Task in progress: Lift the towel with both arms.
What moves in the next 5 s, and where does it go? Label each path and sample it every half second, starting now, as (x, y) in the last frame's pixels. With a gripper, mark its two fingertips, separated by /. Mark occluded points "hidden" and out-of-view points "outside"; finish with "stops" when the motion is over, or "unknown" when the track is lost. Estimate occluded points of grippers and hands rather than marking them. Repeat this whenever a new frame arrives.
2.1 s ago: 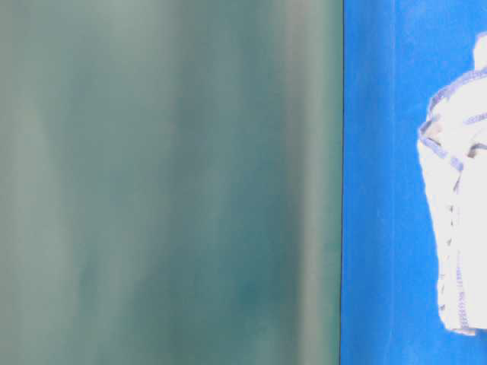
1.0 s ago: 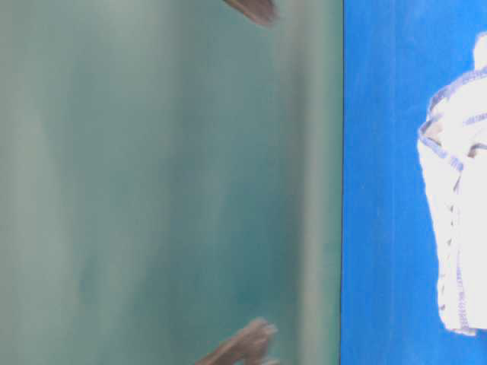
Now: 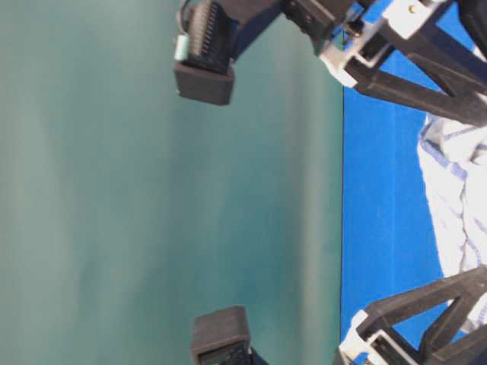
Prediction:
white towel with blue stripes: (466, 194) (450, 201) (435, 208) (382, 207) (188, 182) (101, 180) (190, 173) (352, 151) (459, 137) stops
left gripper: (485, 272)/(485, 312) (446, 268)/(449, 295) (405, 264)/(411, 278) (373, 260)/(380, 265) outside outside outside outside (206, 239)/(223, 246) (405, 209)/(446, 215) (476, 192)/(485, 203)
right gripper: (485, 120)/(485, 99) (459, 119)/(461, 103) (431, 117)/(436, 106) (357, 114)/(364, 108) (110, 106)/(116, 99) outside outside outside (230, 67)/(244, 49) (427, 48)/(450, 24) (482, 50)/(485, 29)

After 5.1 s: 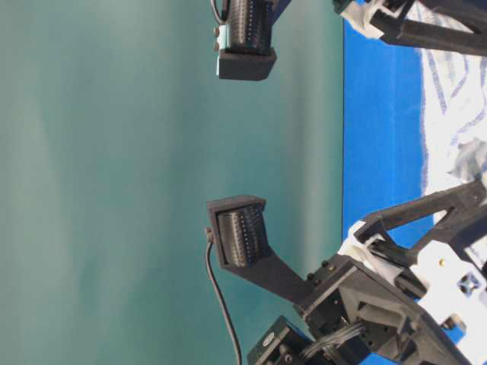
white towel with blue stripes: (459, 137) (458, 137) (419, 136) (299, 166) (179, 196) (117, 205) (260, 186) (443, 175) stops
left gripper: (484, 189)/(485, 202) (483, 192)/(484, 197) (348, 217)/(356, 220) outside outside outside outside outside (197, 274)/(204, 281) (319, 275)/(324, 283) (442, 277)/(443, 285)
right gripper: (485, 52)/(485, 32) (484, 52)/(484, 46) (377, 80)/(384, 74) outside outside outside outside outside (204, 95)/(212, 89) (322, 101)/(328, 94) (440, 106)/(444, 99)

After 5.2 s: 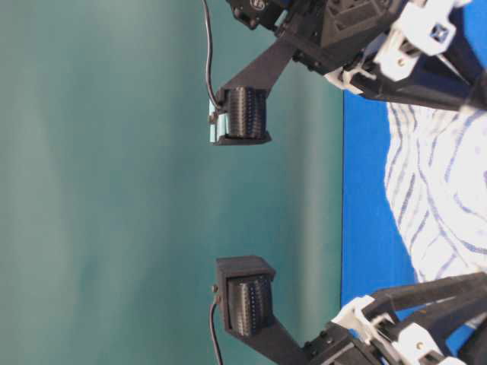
white towel with blue stripes: (444, 179) (446, 183) (360, 210) (210, 204) (98, 189) (87, 184) (259, 196) (413, 185) (443, 182) stops
left gripper: (485, 278)/(485, 285) (469, 278)/(474, 283) (263, 284)/(269, 290) outside outside outside outside (61, 271)/(68, 278) (221, 222)/(235, 234) (401, 195)/(446, 199) (470, 202)/(485, 215)
right gripper: (483, 108)/(485, 100) (471, 112)/(478, 106) (275, 120)/(282, 113) outside outside outside outside (47, 76)/(57, 70) (221, 29)/(237, 18) (380, 13)/(417, 1) (462, 18)/(475, 0)

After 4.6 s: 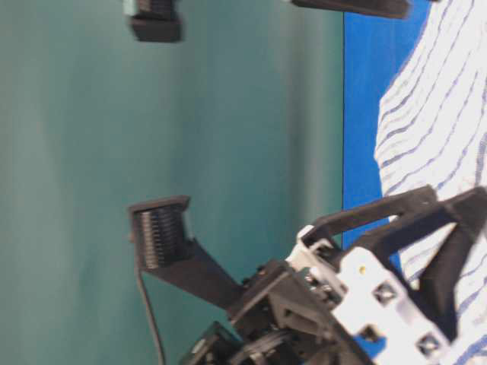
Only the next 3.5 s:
white towel with blue stripes: (443, 182) (443, 182) (444, 182) (443, 182) (352, 196) (243, 212) (137, 228) (137, 223)
left gripper: (434, 192)/(485, 194) (479, 204)/(485, 220) (485, 212)/(485, 219) (466, 214)/(473, 220) outside outside outside outside
right gripper: (407, 12)/(449, 0) (475, 19)/(481, 0) (485, 21)/(485, 13) (474, 29)/(481, 23) outside outside outside outside

